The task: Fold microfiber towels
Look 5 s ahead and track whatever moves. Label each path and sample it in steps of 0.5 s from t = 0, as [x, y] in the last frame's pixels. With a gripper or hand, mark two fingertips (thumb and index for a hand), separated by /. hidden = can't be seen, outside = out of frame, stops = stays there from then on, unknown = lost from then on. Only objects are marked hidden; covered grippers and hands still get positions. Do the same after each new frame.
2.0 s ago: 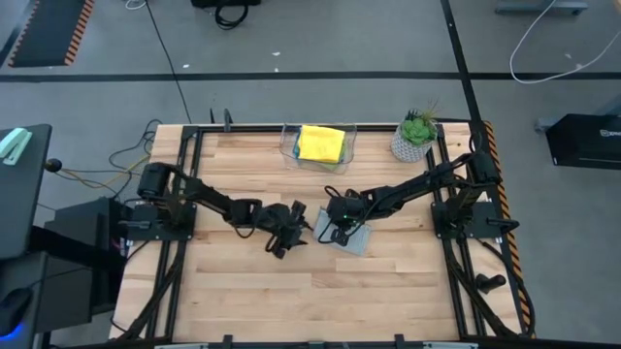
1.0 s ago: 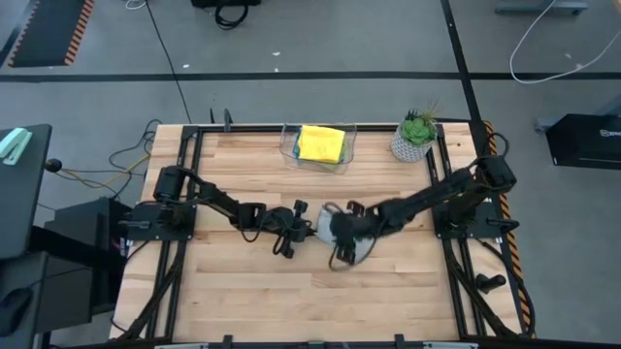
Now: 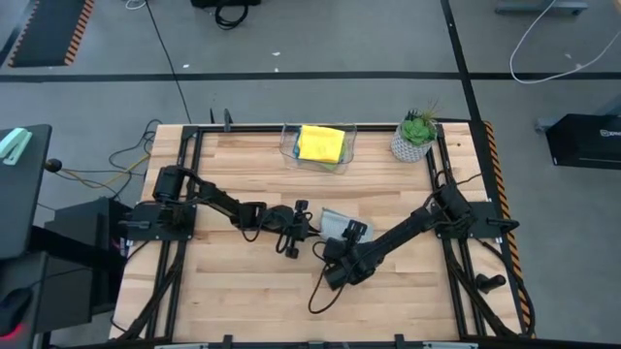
gray microfiber towel: [344, 231] [345, 230] [341, 217] [331, 181] [318, 151] [321, 143] [322, 139] [322, 139] [317, 144] stops
hand on the right: outside outside outside outside outside outside [364, 339]/[376, 326] [372, 341]/[385, 320] [359, 341]/[358, 319] [375, 345]/[382, 330] outside
robot's left gripper: [320, 233]/[320, 234] [321, 231]/[321, 233] [308, 212]/[307, 226] [284, 197]/[283, 208] [282, 184]/[283, 194] [281, 180]/[281, 190] [281, 181]/[281, 190] [281, 181]/[281, 190] [279, 176]/[280, 186] stops
robot's right gripper: [340, 247]/[346, 233] [345, 240]/[345, 238] [343, 232]/[344, 230] [333, 180]/[333, 178] [317, 146]/[318, 145] [324, 139]/[324, 138] [324, 131]/[325, 126] [325, 122]/[327, 115] [315, 138]/[315, 137] [321, 127]/[321, 126] [325, 145]/[326, 144]

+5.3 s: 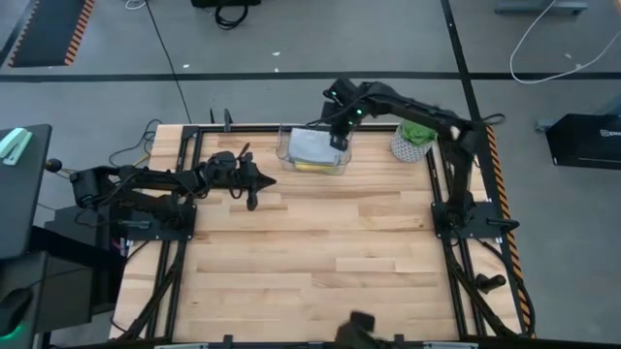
robot's left gripper: [276, 181]/[277, 182] [276, 179]/[276, 180] [276, 177]/[276, 177] [283, 173]/[283, 174] [263, 192]/[263, 192] [254, 195]/[254, 195] [248, 185]/[248, 185] [246, 180]/[246, 181] [241, 182]/[241, 183] stops
robot's right gripper: [327, 135]/[327, 133] [338, 178]/[338, 178] [338, 164]/[338, 163] [334, 166]/[334, 166] [340, 195]/[340, 194] [370, 195]/[370, 195] [385, 185]/[385, 184] [385, 180]/[385, 180] [385, 179]/[385, 179] [383, 183]/[383, 182] [383, 183]/[383, 183]

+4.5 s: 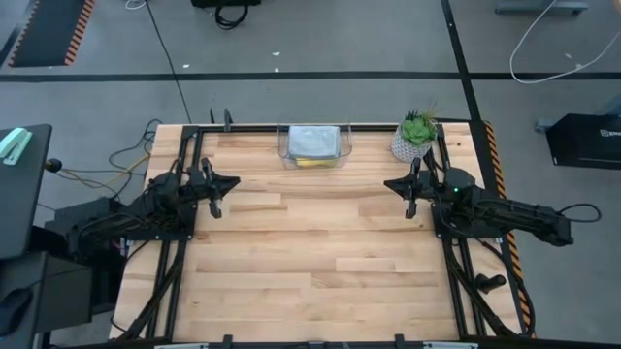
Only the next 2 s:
hand on the left: outside outside outside [8, 341]/[7, 328] [26, 319]/[28, 306]

